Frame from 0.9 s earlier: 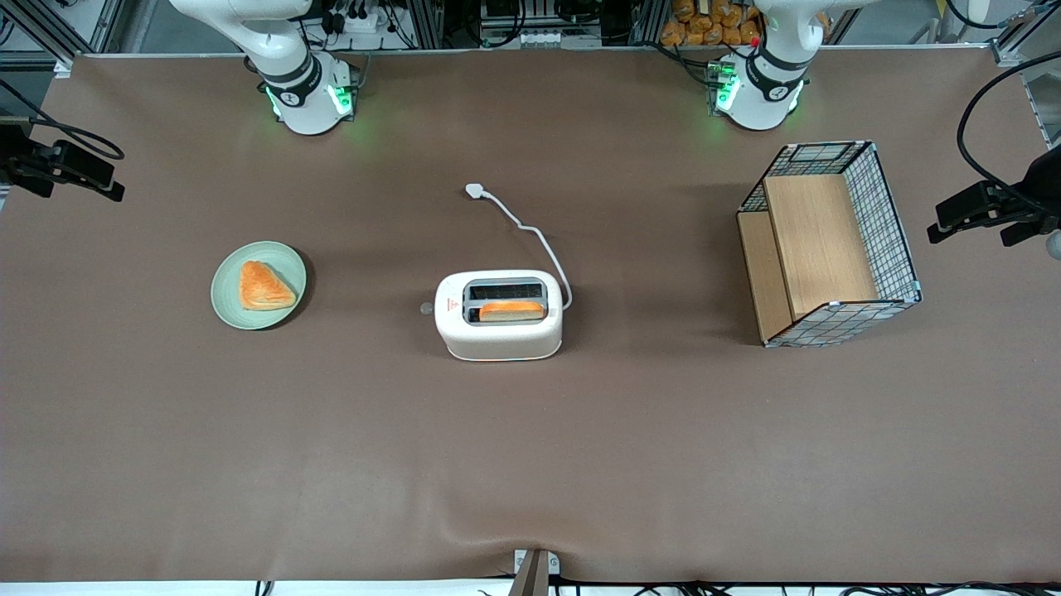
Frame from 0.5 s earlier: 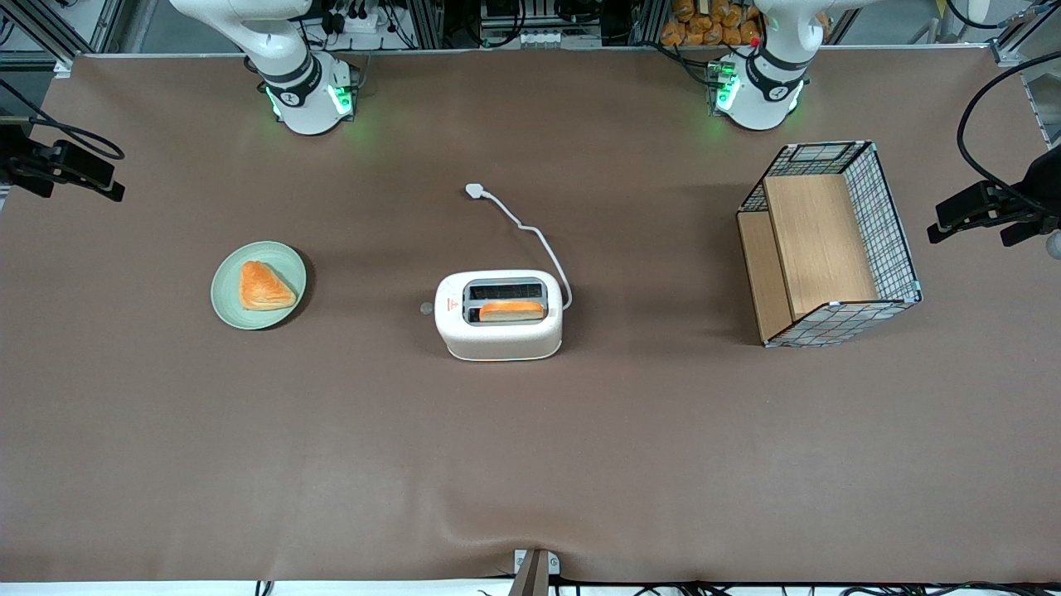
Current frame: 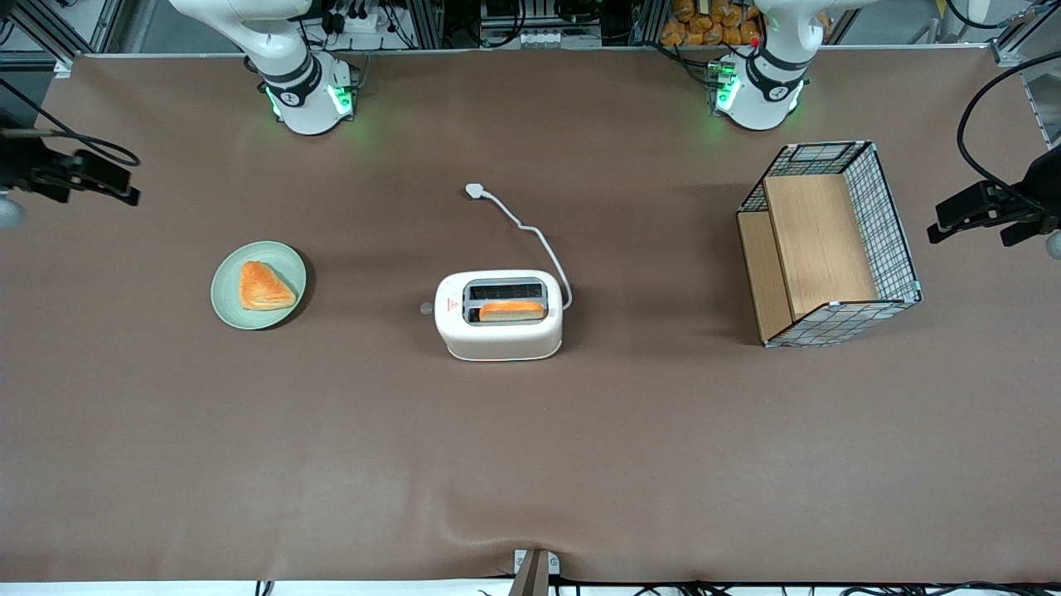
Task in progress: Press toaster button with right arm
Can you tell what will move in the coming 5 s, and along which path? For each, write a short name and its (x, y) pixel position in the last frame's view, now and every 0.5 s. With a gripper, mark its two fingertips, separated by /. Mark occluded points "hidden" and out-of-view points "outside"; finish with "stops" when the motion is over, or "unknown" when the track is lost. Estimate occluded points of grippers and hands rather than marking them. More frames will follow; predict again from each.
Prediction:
gripper: (71, 197)/(135, 199) (183, 230)/(238, 224) (273, 275)/(317, 267) (369, 296)/(381, 294) (414, 301)/(414, 301) (426, 304)/(426, 304) (429, 308)/(429, 308) (431, 312)/(432, 312) (431, 314)/(431, 314) (418, 320)/(419, 320) (347, 325)/(375, 322)

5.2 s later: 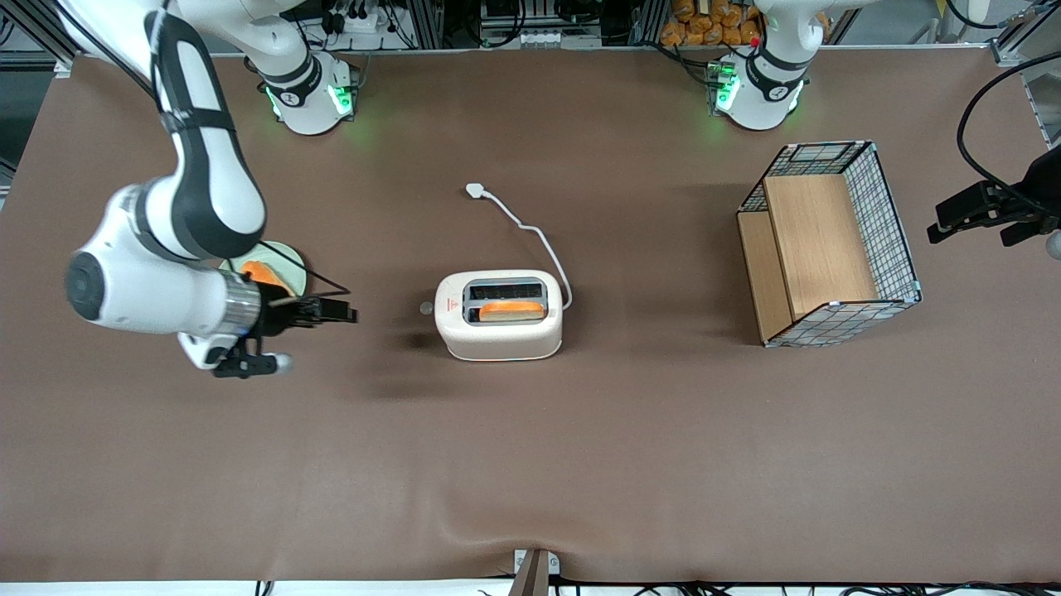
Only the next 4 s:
gripper: (316, 322)/(355, 317) (197, 297)/(248, 292) (134, 274)/(189, 271) (97, 253)/(156, 251) (85, 224)/(144, 224) (86, 219)/(145, 219) (59, 214)/(124, 215) (46, 210)/(111, 217) (45, 209)/(109, 217)

